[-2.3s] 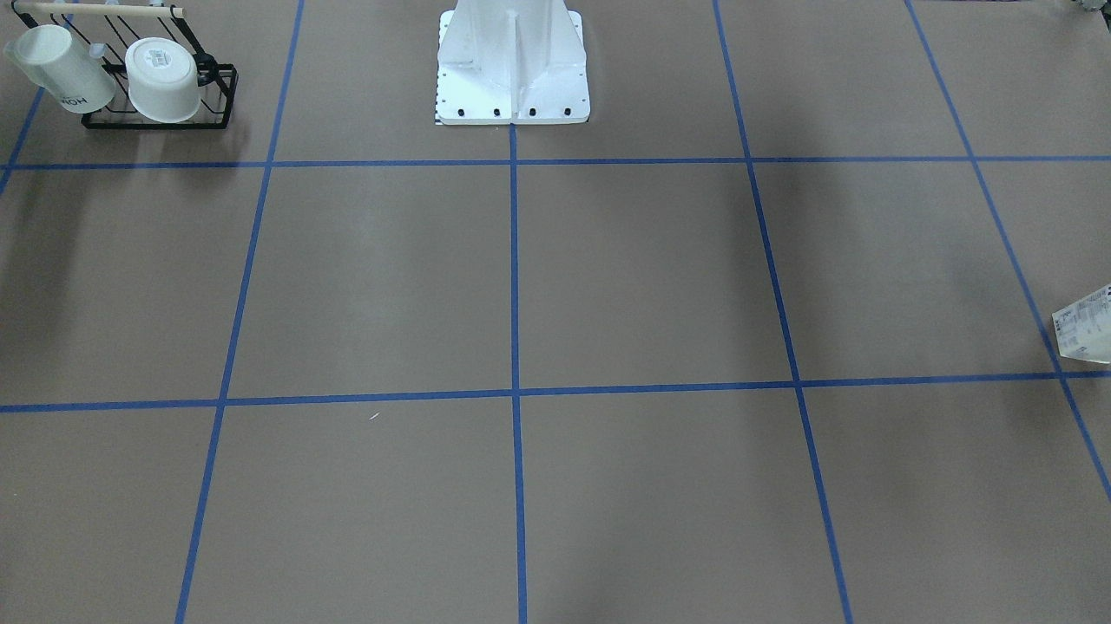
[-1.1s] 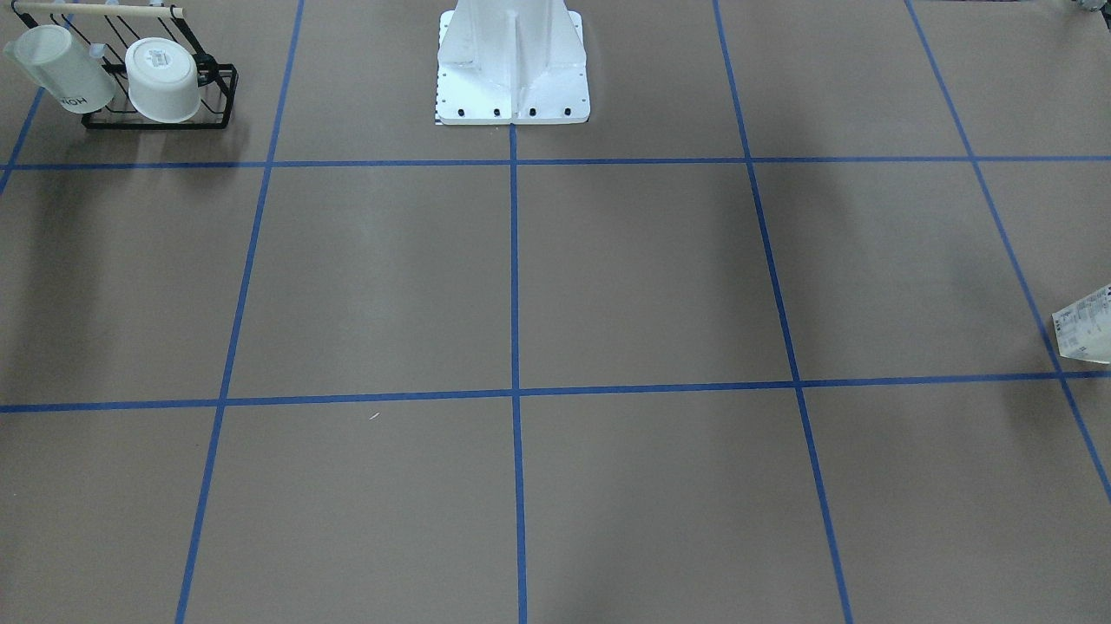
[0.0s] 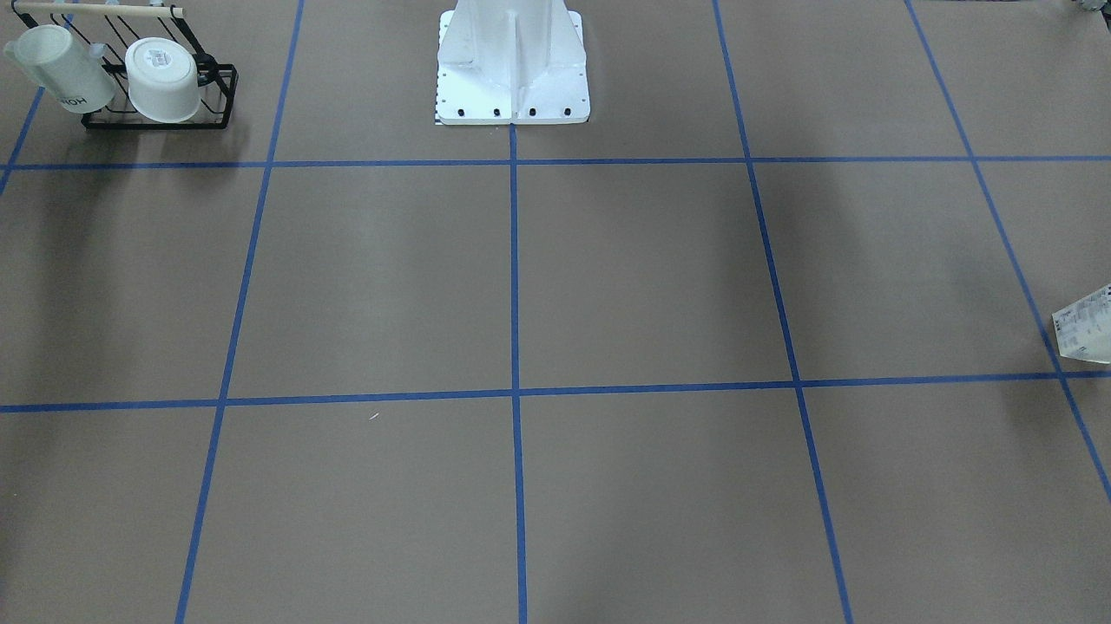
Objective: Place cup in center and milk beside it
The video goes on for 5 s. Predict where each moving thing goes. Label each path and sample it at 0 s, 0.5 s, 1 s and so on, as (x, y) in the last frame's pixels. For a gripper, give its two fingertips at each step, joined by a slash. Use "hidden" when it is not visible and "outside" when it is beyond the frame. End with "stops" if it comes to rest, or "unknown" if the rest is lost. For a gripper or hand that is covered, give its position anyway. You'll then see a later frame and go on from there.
white cup with grey interior: hidden hidden hidden hidden hidden hidden hidden hidden (374, 330) (428, 301) (481, 273)
left gripper: outside outside outside outside outside outside outside outside (390, 311)/(404, 313) (447, 285)/(459, 288) (504, 259)/(514, 262)

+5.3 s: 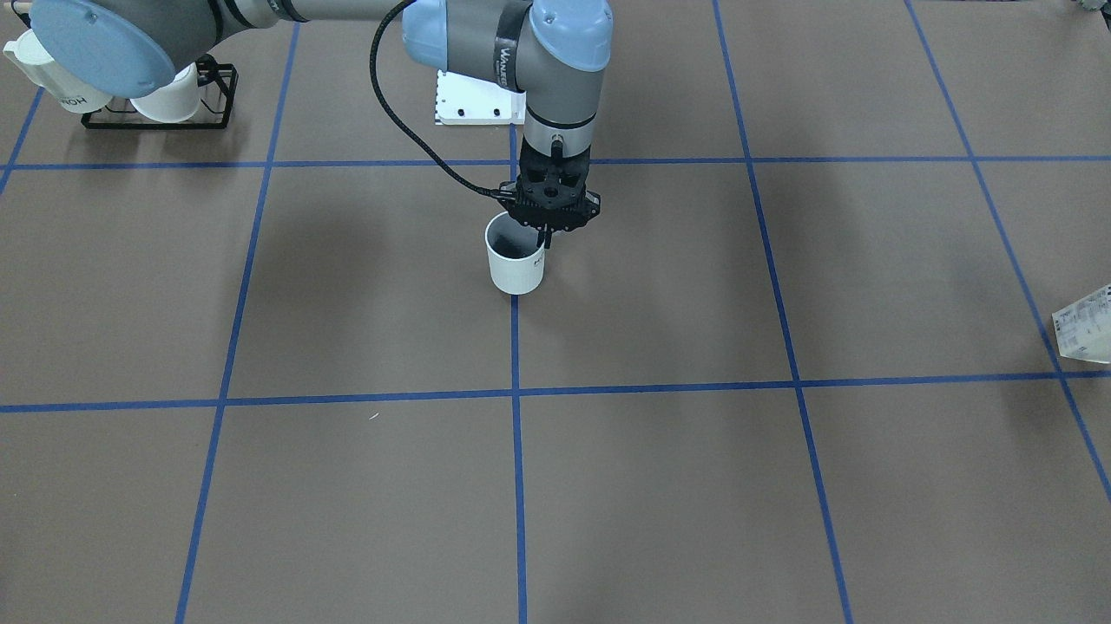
left gripper: (540, 243)/(549, 246) (503, 257)/(539, 259) (466, 272)/(529, 273) (434, 284)/(521, 284) outside outside outside outside outside outside outside

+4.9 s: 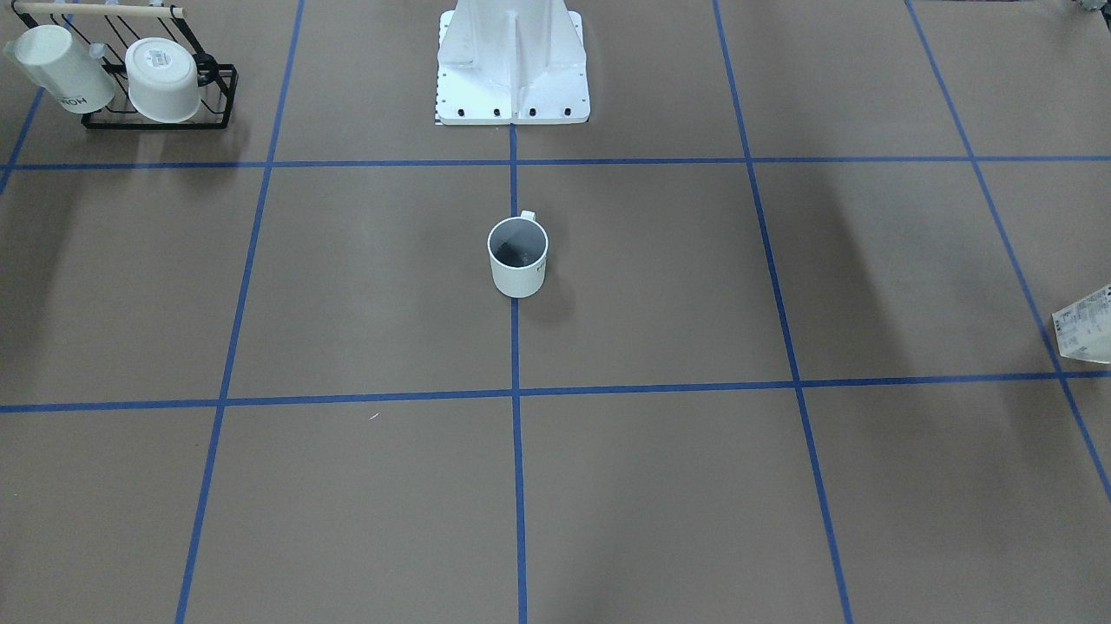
blue and white milk carton: (1097, 322) (1097, 322) (1097, 322) (1097, 321) (1097, 319) (1097, 317) (993, 305) (866, 290) (763, 274) (681, 259) (599, 244)
right gripper: outside outside outside outside outside outside outside (821, 258)/(864, 258) (773, 251)/(815, 251) (680, 237)/(721, 237) (587, 223)/(628, 223)

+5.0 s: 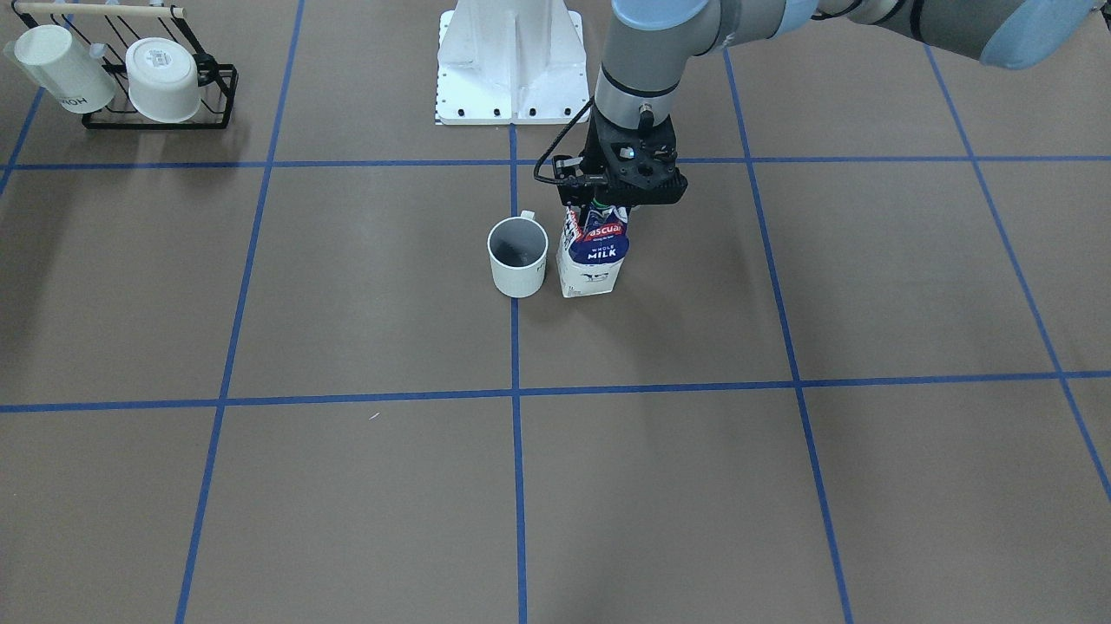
right gripper: (581, 222)/(621, 222) (574, 212)/(636, 215) (607, 213)/(685, 220) (742, 244)/(827, 256) outside outside outside outside outside outside outside

